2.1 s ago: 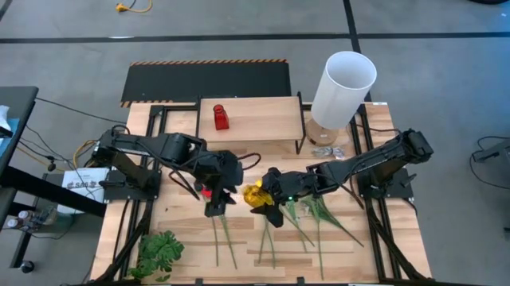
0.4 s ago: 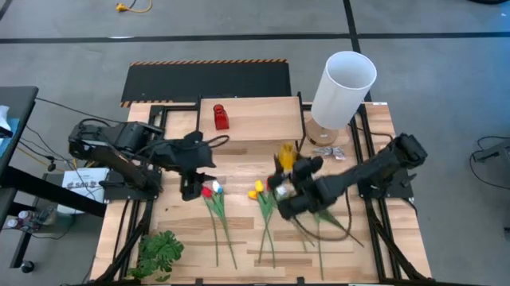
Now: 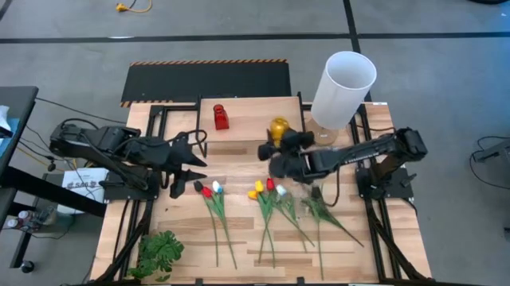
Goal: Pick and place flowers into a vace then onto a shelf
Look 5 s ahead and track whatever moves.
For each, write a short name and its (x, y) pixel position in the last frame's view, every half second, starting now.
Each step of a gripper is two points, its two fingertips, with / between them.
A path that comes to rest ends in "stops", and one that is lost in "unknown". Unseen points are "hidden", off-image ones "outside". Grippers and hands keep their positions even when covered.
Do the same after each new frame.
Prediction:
yellow glass vase: (279, 131) (270, 116) (270, 110) (270, 116) (271, 120) (272, 119) (273, 118) (273, 119) (273, 120) stops
robot's right gripper: (268, 128)/(283, 124) (257, 111)/(271, 108) (259, 109)/(273, 105) (259, 112)/(273, 108) (260, 111)/(274, 107) (264, 108)/(278, 105) (265, 107)/(279, 104) (263, 109)/(278, 106) (263, 110)/(278, 107) (264, 112)/(279, 109) (266, 112)/(281, 110)

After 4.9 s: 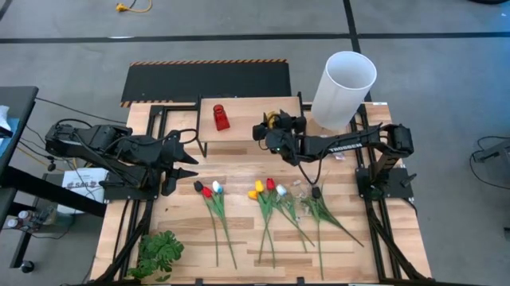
robot's right gripper: (265, 113)/(280, 110) (266, 112)/(281, 110) (266, 112)/(281, 110) (266, 112)/(281, 110) (263, 113)/(283, 110) (265, 118)/(286, 116) (263, 140)/(285, 133) (266, 144)/(281, 139) (269, 133)/(269, 133) (275, 130)/(275, 130) (275, 125)/(275, 125)

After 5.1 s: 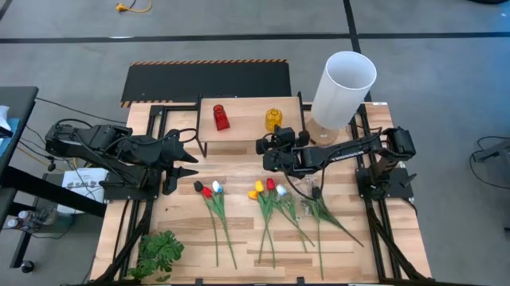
robot's right gripper: (275, 125)/(275, 125) (276, 122)/(276, 122) (276, 121)/(276, 121) (269, 141)/(269, 141) (271, 191)/(271, 191) (335, 212)/(335, 212) (334, 233)/(334, 233) (327, 222)/(327, 222) (318, 229)/(321, 228) stops

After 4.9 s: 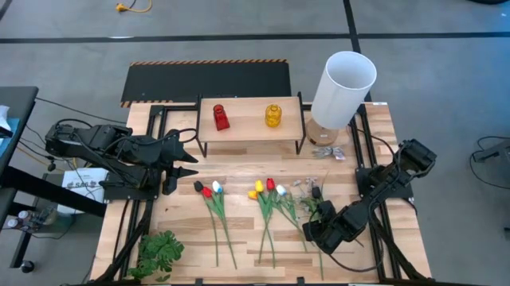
black tulip: (318, 229) (316, 226) (311, 234) (294, 167) (280, 99) (281, 76) (283, 81) (276, 86) stops
robot's right gripper: (314, 228)/(321, 226) (315, 227)/(315, 227) (308, 234)/(308, 233) (284, 161)/(284, 161) (271, 83)/(271, 83) (280, 64)/(280, 64) (281, 77)/(281, 77) (273, 82)/(273, 82) (275, 83)/(275, 83) stops

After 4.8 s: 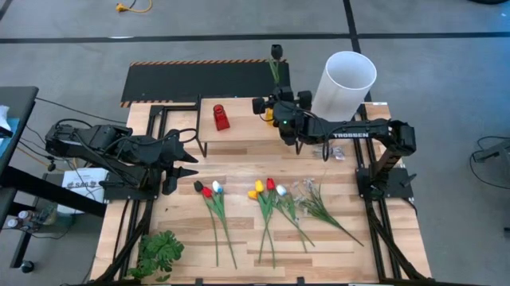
robot's left gripper: (198, 163)/(198, 172) (198, 163)/(198, 172) (198, 163)/(198, 172) (198, 163)/(198, 172) (198, 161)/(199, 171) (200, 159)/(200, 168) (198, 161)/(198, 170) (198, 161)/(198, 170) (209, 170)/(210, 179) (217, 184)/(218, 193) (221, 184)/(222, 193)
robot's right gripper: (275, 83)/(278, 83) (271, 87)/(278, 86) (266, 98)/(277, 96) (268, 121)/(280, 117) (281, 177)/(286, 171) (338, 218)/(341, 212) (332, 241)/(336, 236) (313, 228)/(317, 224) (299, 232)/(304, 229) (295, 228)/(300, 225) (297, 223)/(298, 222)

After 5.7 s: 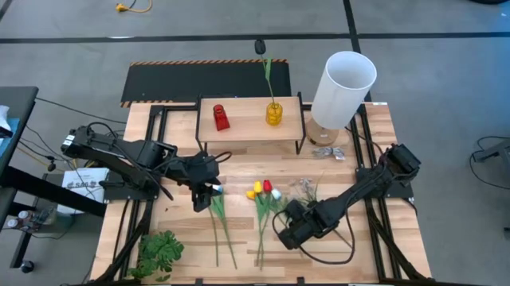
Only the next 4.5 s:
white tulip: (290, 218) (290, 218) (291, 218) (291, 218) (292, 218) (292, 218) (292, 218) (295, 217) (301, 216) (308, 214)
sprig of small pale flowers: (318, 212) (312, 218) (306, 223) (303, 227) (302, 227) (302, 227) (302, 227) (303, 227) (309, 225) (316, 222)
robot's right gripper: (293, 226)/(293, 226) (297, 237)/(297, 237) (299, 234)/(299, 234) (305, 222)/(306, 221) (307, 234)/(312, 230) (298, 243)/(310, 239) (294, 238)/(303, 235) (297, 238)/(301, 237) (298, 240)/(299, 239) (317, 233)/(317, 232)

